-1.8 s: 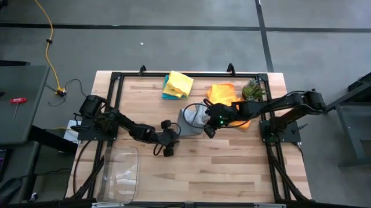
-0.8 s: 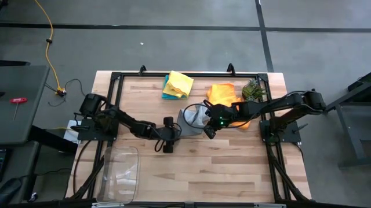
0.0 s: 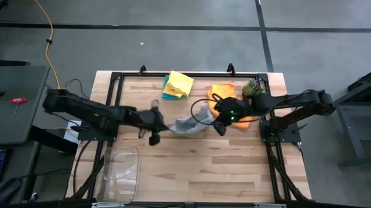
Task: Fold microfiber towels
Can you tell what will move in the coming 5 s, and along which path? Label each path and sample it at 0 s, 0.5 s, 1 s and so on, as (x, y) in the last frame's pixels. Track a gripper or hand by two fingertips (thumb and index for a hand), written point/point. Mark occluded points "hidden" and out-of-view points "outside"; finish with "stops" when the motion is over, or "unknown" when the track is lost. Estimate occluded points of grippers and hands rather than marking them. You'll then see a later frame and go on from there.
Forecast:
gray microfiber towel: (193, 122) (187, 115) (183, 101) (186, 120) (188, 128) (188, 126) stops
robot's left gripper: (168, 129)/(168, 129) (160, 97)/(160, 97) (155, 92)/(155, 92) (157, 127)/(157, 127) (164, 134)/(164, 134) (165, 117)/(165, 117) (164, 115)/(164, 115) (164, 117)/(164, 117) (165, 112)/(165, 113) (163, 106)/(166, 111) (161, 105)/(164, 112)
robot's right gripper: (211, 124)/(211, 124) (217, 108)/(217, 108) (215, 106)/(215, 106) (212, 141)/(212, 141) (213, 139)/(213, 139) (213, 121)/(213, 121) (211, 119)/(211, 119) (211, 117)/(211, 117) (211, 114)/(216, 114) (210, 113)/(214, 112) (211, 122)/(216, 122)

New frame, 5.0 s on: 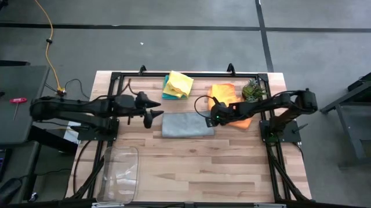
gray microfiber towel: (188, 125) (188, 125) (194, 126) (199, 127) (203, 128) (196, 127) (192, 127) stops
robot's left gripper: (161, 105)/(164, 112) (159, 103)/(161, 109) (159, 102)/(161, 108) (158, 101)/(161, 107) (158, 100)/(161, 106) (158, 100)/(161, 106) (158, 100)/(161, 106) (161, 103)/(165, 109) (163, 105)/(166, 111) (164, 106)/(167, 112) (167, 100)/(169, 107)
robot's right gripper: (211, 122)/(216, 122) (209, 124)/(213, 123) (213, 124)/(213, 124) (224, 124)/(224, 124) (218, 127)/(218, 127) (198, 125)/(198, 125) (191, 125)/(191, 125) (186, 124)/(187, 125) (180, 111)/(183, 114) (206, 124)/(213, 124) (199, 128)/(206, 128)

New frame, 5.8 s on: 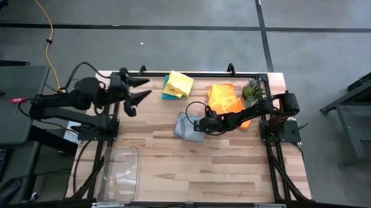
gray microfiber towel: (190, 127) (184, 119) (180, 107) (177, 95) (177, 86) stops
human hand: outside outside outside outside (192, 186)/(195, 183) (192, 184)/(196, 180) (196, 184)/(203, 177) outside outside outside outside
robot's left gripper: (150, 80)/(152, 90) (128, 69)/(130, 79) (133, 76)/(135, 85) (132, 72)/(135, 80) (132, 71)/(136, 79) (134, 72)/(138, 79) (135, 72)/(139, 80) (137, 76)/(141, 84) (140, 83)/(142, 92) (152, 86)/(153, 95) (164, 101)/(164, 103)
robot's right gripper: (199, 127)/(201, 128) (194, 118)/(194, 118) (187, 98)/(187, 98) (182, 90)/(182, 90) (181, 76)/(181, 76) (181, 75)/(181, 75) (182, 71)/(184, 63) (189, 83)/(192, 76) (208, 107)/(213, 102) (209, 112)/(214, 108) (205, 114)/(204, 108)

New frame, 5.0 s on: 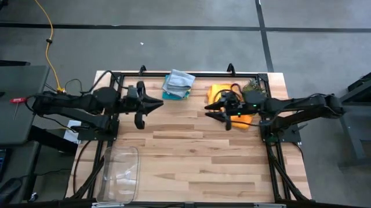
orange microfiber towel: (228, 106) (228, 106) (228, 106) (226, 107) (212, 118) (199, 129) (199, 129) (199, 129) (199, 129) (199, 127) (196, 111)
robot's left gripper: (164, 101)/(164, 103) (163, 103)/(163, 103) (163, 102)/(163, 102) (163, 101)/(163, 101) (163, 99)/(163, 100) (164, 102)/(164, 102) (178, 107)/(180, 112) (188, 105)/(191, 113) (187, 107)/(190, 112) (189, 106)/(189, 106) (184, 83)/(184, 83)
robot's right gripper: (205, 114)/(204, 108) (217, 112)/(217, 112) (216, 106)/(216, 106) (224, 109)/(224, 109) (204, 129)/(204, 129) (202, 132)/(202, 132) (219, 120)/(219, 120) (219, 120)/(219, 120) (218, 119)/(218, 119) (218, 119)/(218, 119) (219, 115)/(219, 115)

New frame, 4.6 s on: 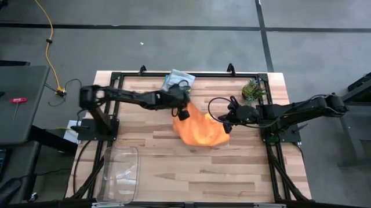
orange microfiber towel: (199, 126) (195, 107) (195, 110) (196, 110) (196, 110) (195, 110) (191, 111) (188, 107) (192, 99) (191, 103) (190, 118)
robot's left gripper: (190, 102)/(190, 102) (184, 90)/(184, 90) (181, 119)/(181, 119) (180, 115)/(180, 115) (181, 113)/(181, 113) (180, 110)/(180, 110) (172, 99)/(172, 99) (160, 91)/(160, 91) (156, 77)/(156, 77) (157, 92)/(157, 92) (158, 120)/(158, 120)
robot's right gripper: (218, 118)/(218, 118) (218, 115)/(218, 115) (218, 115)/(218, 114) (218, 108)/(224, 107) (217, 109)/(221, 108) (218, 109)/(219, 109) (216, 103)/(216, 103) (222, 99)/(222, 99) (234, 83)/(234, 83) (229, 99)/(229, 99) (225, 123)/(225, 123)

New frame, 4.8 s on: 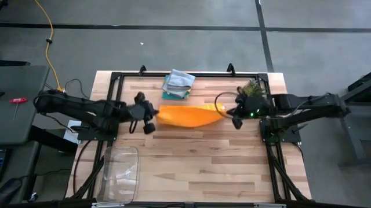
orange microfiber towel: (191, 115) (190, 122) (189, 120) (188, 118) (188, 118) (188, 118) (188, 118) (188, 118) (188, 118) (188, 118) (195, 119)
robot's left gripper: (159, 111)/(159, 111) (156, 127)/(156, 127) (156, 111)/(156, 111) (155, 106)/(155, 106) (160, 108)/(160, 108) (159, 106)/(159, 106) (155, 104)/(158, 106) (158, 100)/(162, 105) (168, 99)/(168, 104) stops
robot's right gripper: (227, 112)/(227, 112) (224, 133)/(224, 133) (224, 119)/(224, 119) (224, 114)/(224, 114) (223, 113)/(223, 113) (224, 111)/(224, 111) (223, 109)/(226, 108) (228, 117)/(236, 114) (219, 118)/(226, 118) (217, 121)/(224, 120) (219, 123)/(221, 122)

